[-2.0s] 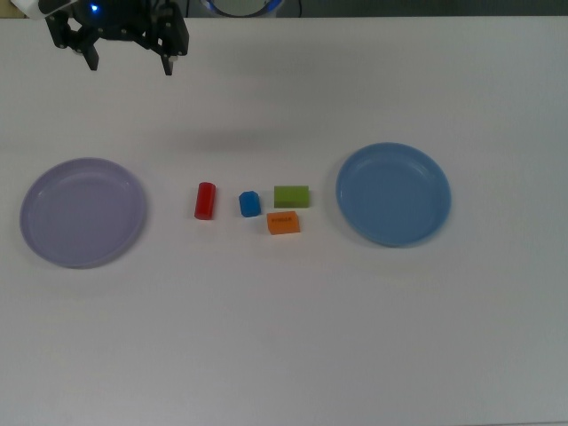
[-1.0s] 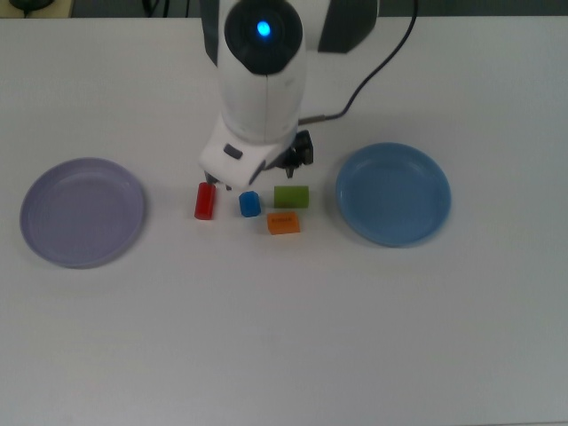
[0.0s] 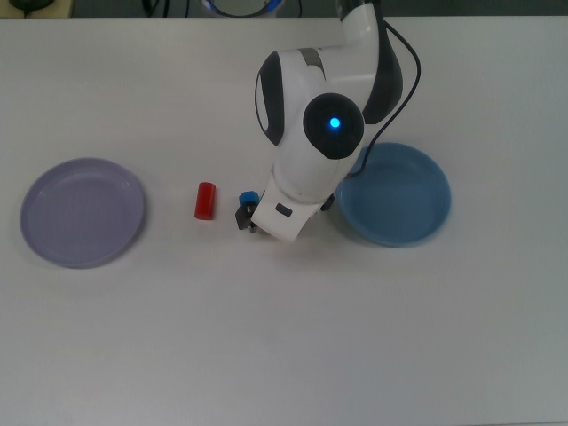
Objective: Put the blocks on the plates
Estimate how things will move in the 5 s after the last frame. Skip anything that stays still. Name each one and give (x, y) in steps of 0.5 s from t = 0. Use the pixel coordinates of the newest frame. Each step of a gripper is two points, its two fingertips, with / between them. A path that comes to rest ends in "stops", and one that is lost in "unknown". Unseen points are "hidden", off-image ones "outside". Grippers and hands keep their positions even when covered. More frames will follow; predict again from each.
orange block: hidden (285, 225) (290, 223) (371, 186) (382, 187) (386, 190) stops
gripper: (255, 227)/(303, 217) (269, 224)/(295, 218) (274, 223)/(301, 217) (348, 188)/(375, 180) (375, 186)/(398, 177) (366, 190)/(402, 175) (304, 179)/(352, 172) (262, 184)/(311, 182) (269, 184)/(318, 181) (270, 187)/(312, 184) (272, 188)/(306, 186)

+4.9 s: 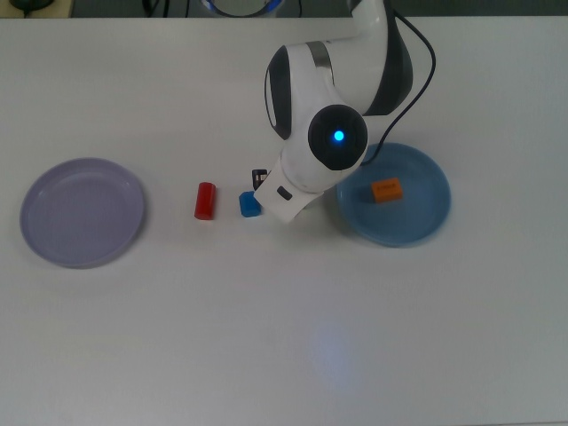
green block: hidden (317, 204) (373, 191) (368, 201) (365, 207) stops
blue cube: (249, 204) (249, 204) (249, 204) (249, 204) (249, 204) (249, 204) hidden hidden (237, 209) (137, 203) (85, 215)
gripper: (272, 188)/(305, 186) (294, 194)/(328, 190) (353, 182)/(386, 173) (352, 182)/(386, 173) (327, 187)/(376, 176) (234, 196)/(286, 195) (220, 197)/(269, 194) (234, 199)/(261, 197) (233, 202)/(253, 201) (128, 192)/(150, 195) (76, 208)/(97, 212)

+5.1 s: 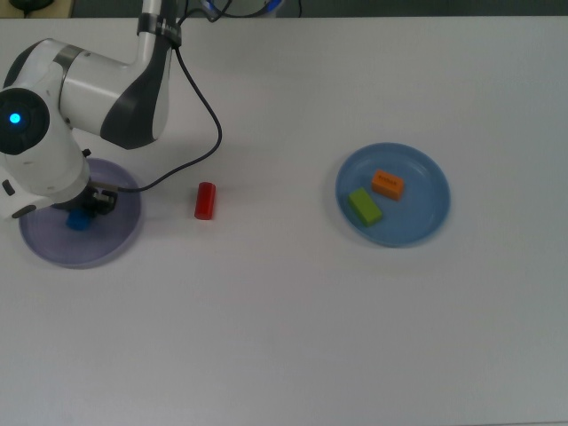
red cylinder: (205, 201) (205, 201) (205, 201) (205, 201) (205, 201) (198, 201) (182, 201) (130, 205) (106, 212) (109, 216) (118, 216)
gripper: (74, 208)/(95, 212) (65, 207)/(106, 214) (115, 187)/(169, 189) (172, 190)/(223, 186) (187, 194)/(228, 190) (201, 194)/(219, 192) (186, 195)/(204, 194) (110, 188)/(128, 189) (104, 202)/(122, 204) (80, 198)/(126, 202) (107, 168)/(167, 167)

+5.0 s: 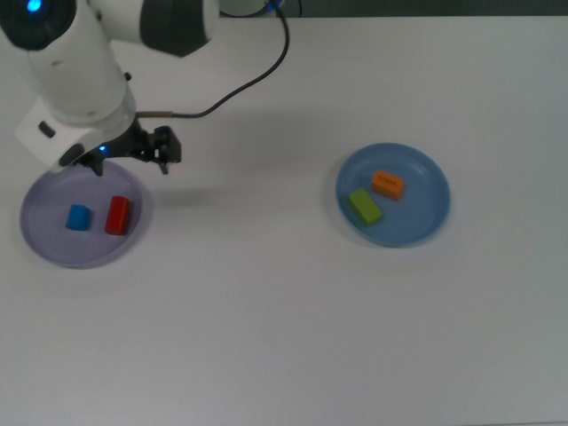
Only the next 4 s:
gripper: (102, 171)/(162, 171) (141, 160)/(204, 154) (145, 160)/(207, 154) (133, 150)/(197, 148) (117, 147)/(181, 147) stops

